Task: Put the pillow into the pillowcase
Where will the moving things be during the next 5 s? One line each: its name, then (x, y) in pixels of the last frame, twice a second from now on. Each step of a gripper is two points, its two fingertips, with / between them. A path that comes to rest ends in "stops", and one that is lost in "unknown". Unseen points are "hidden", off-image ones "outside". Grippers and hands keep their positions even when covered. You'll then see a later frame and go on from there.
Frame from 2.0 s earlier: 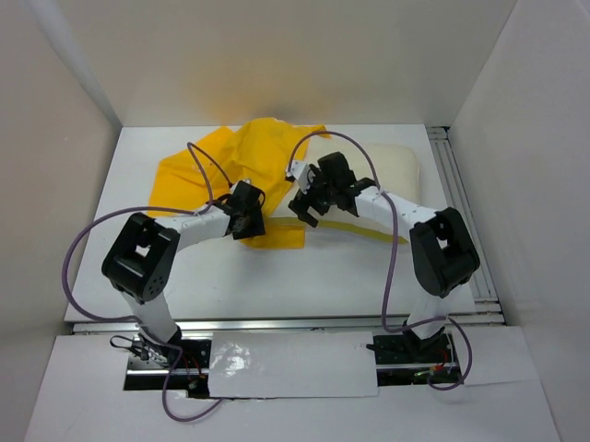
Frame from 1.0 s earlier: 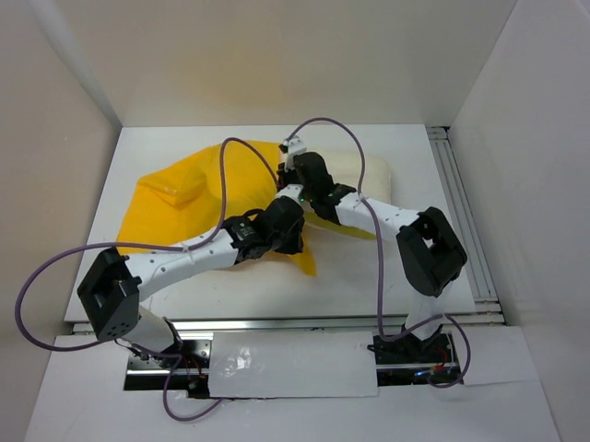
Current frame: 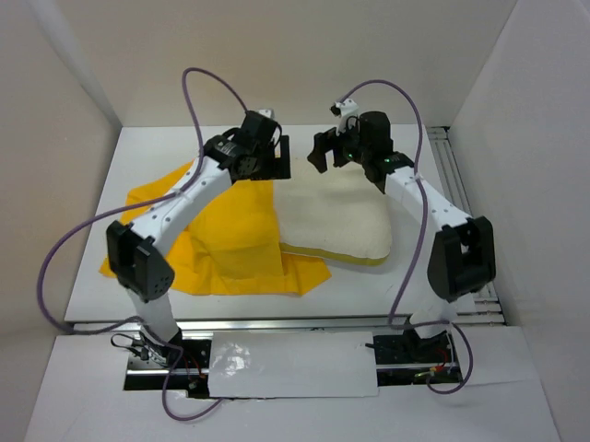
cream foam pillow: (307, 210) (307, 210) (307, 210) (309, 211) (301, 217) (299, 215) (304, 222) (304, 225) (301, 225) (291, 221) (283, 220)
yellow pillowcase: (215, 232) (214, 232) (214, 232) (214, 231) (214, 220) (220, 219) (218, 227) (214, 232) (213, 231) (218, 206) (219, 183)
robot's left gripper: (256, 176)/(286, 174) (250, 174)/(276, 178) (263, 178)/(263, 178) (263, 159)/(263, 159) (293, 156)/(293, 156) (315, 175)/(315, 175) (303, 175)/(303, 175) (297, 176)/(297, 176) (301, 170)/(301, 170) (300, 164)/(300, 164) (319, 182)/(319, 182)
robot's right gripper: (308, 158)/(331, 145) (304, 175)/(317, 157) (305, 183)/(314, 165) (310, 177)/(310, 177) (292, 173)/(292, 173) (289, 174)/(289, 174) (298, 178)/(315, 172) (332, 184)/(351, 170) (324, 192)/(324, 192) (315, 178)/(315, 178) (311, 172)/(311, 172)

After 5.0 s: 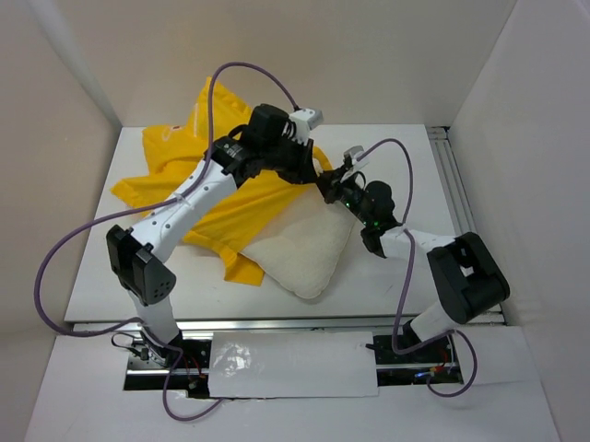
cream foam pillow: (283, 220) (281, 224) (275, 226) (275, 225) (275, 225) (275, 224) (275, 222) (275, 220) (274, 217) (246, 199) (229, 211)
yellow pillowcase: (219, 182) (221, 190) (225, 195) (222, 194) (222, 192) (222, 192) (222, 191) (222, 190) (224, 188) (198, 186) (179, 213)
robot's left gripper: (318, 179)/(318, 179) (323, 197)/(323, 197) (314, 191)/(315, 192) (281, 195)/(307, 199) (203, 269)/(232, 259) (198, 281)/(224, 266) (199, 280)/(225, 265) (195, 271)/(221, 256) (220, 254)/(220, 254) (250, 240)/(250, 240) (261, 261)/(263, 261)
robot's right gripper: (311, 172)/(311, 172) (310, 177)/(310, 177) (309, 187)/(312, 186) (320, 178)/(348, 174) (263, 266)/(284, 240) (262, 289)/(280, 262) (273, 267)/(273, 267) (269, 260)/(269, 260) (265, 254)/(265, 254) (247, 200)/(247, 200) (243, 211)/(245, 210)

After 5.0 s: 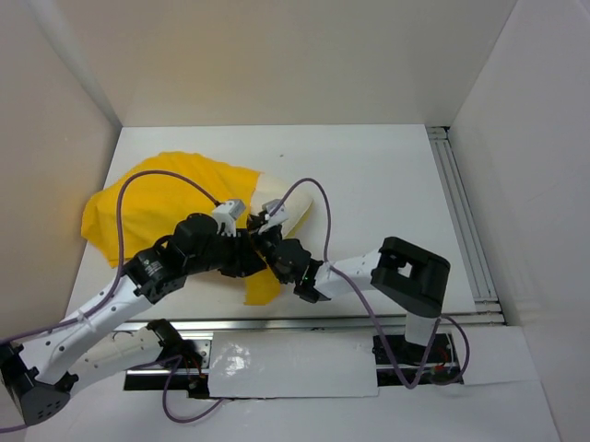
cream foam pillow: (228, 213) (226, 208) (224, 208) (224, 208) (224, 208) (223, 208) (225, 206) (249, 200) (304, 185) (320, 180) (331, 180)
yellow pillowcase: (177, 215) (179, 212) (178, 214) (178, 214) (178, 214) (178, 214) (181, 212) (220, 198) (312, 170) (324, 167) (331, 167)
robot's left gripper: (260, 263)/(267, 264) (260, 253)/(289, 257) (242, 180)/(270, 179) (223, 174)/(248, 176) (231, 177)/(254, 180) (242, 177)/(242, 177) (248, 152)/(248, 152) (284, 147)/(284, 147) (311, 167)/(311, 167) (333, 179)/(333, 179) (318, 200)/(345, 214)
robot's right gripper: (242, 215)/(247, 213) (265, 244)/(293, 234) (305, 185)/(333, 187) (297, 185)/(321, 188) (292, 186)/(316, 190) (289, 187)/(312, 192) (282, 188)/(282, 188) (275, 180)/(275, 180) (292, 165)/(292, 165) (316, 182)/(329, 184) (333, 230)/(363, 232)

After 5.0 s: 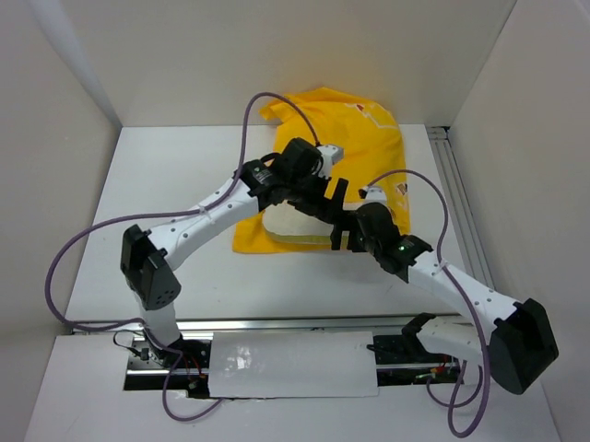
cream foam pillow: (332, 180) (334, 180) (333, 179) (332, 176) (333, 175) (334, 174) (335, 172) (306, 188) (255, 216) (231, 226) (225, 227)
yellow pillowcase: (332, 167) (332, 167) (331, 167) (331, 168) (332, 168) (333, 168) (333, 168) (289, 188) (210, 224) (188, 234) (186, 238)
robot's left gripper: (313, 205)/(340, 216) (256, 236)/(275, 231) (247, 247)/(265, 236) (207, 233)/(231, 225) (239, 199)/(256, 206) (261, 200)/(277, 210) (273, 196)/(273, 196) (276, 228)/(276, 228) (289, 280)/(289, 280) (296, 278)/(320, 295) (250, 205)/(281, 204)
robot's right gripper: (332, 236)/(361, 236) (294, 243)/(320, 225) (295, 237)/(309, 221) (305, 198)/(305, 198) (307, 196)/(307, 196) (307, 193)/(307, 193) (310, 184)/(310, 184) (314, 183)/(314, 183) (293, 203)/(293, 203) (287, 238)/(311, 222) (314, 208)/(342, 204)

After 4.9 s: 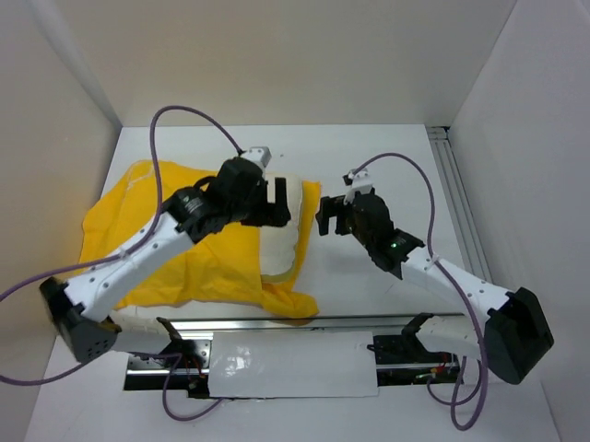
cream foam pillow: (225, 227) (224, 227) (223, 227) (228, 215) (228, 208) (226, 208) (226, 223) (225, 223) (225, 224) (226, 222) (227, 209)
yellow pillowcase: (186, 238) (183, 239) (183, 239) (191, 232) (200, 209) (180, 202) (195, 231) (195, 232) (195, 232) (194, 230) (191, 223)
robot's left gripper: (258, 213)/(290, 215) (245, 199)/(270, 199) (257, 197)/(257, 197) (253, 179)/(253, 179) (285, 166)/(285, 166) (282, 165)/(282, 165) (283, 182)/(287, 182) (277, 215)/(306, 222) (257, 220)/(287, 226) (276, 230)/(276, 230) (262, 197)/(262, 197)
robot's right gripper: (316, 215)/(346, 209) (292, 199)/(317, 199) (281, 198)/(303, 200) (275, 192)/(275, 192) (257, 182)/(257, 182) (267, 180)/(270, 179) (283, 205)/(303, 203) (326, 200)/(351, 204) (325, 210)/(349, 213) (323, 217)/(347, 217) (301, 232)/(320, 226)

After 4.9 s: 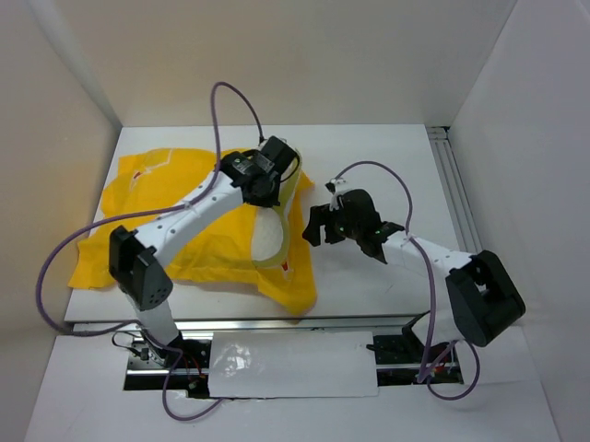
cream foam pillow: (228, 210) (224, 205) (217, 201) (215, 200) (219, 194) (239, 200) (250, 202) (258, 206) (256, 206) (257, 206) (262, 220)
yellow pillowcase: (192, 223) (186, 221) (184, 219) (183, 217) (193, 216) (205, 223) (212, 227) (219, 229) (222, 229) (228, 229) (234, 236)
robot's left gripper: (265, 201)/(265, 201) (257, 196)/(257, 196) (250, 191)/(250, 191) (248, 194)/(248, 194) (231, 191)/(231, 191) (264, 195)/(264, 195) (268, 193)/(296, 197) (292, 212)/(318, 220) (298, 223)/(298, 223) (291, 229)/(291, 229) (288, 226)/(318, 233)
robot's right gripper: (304, 234)/(324, 228) (276, 220)/(290, 216) (251, 225)/(265, 224) (237, 232)/(242, 233) (286, 218)/(286, 218) (304, 209)/(304, 209) (316, 199)/(316, 199) (317, 200)/(317, 200) (322, 209)/(322, 209) (335, 205)/(335, 205) (331, 227)/(331, 227)

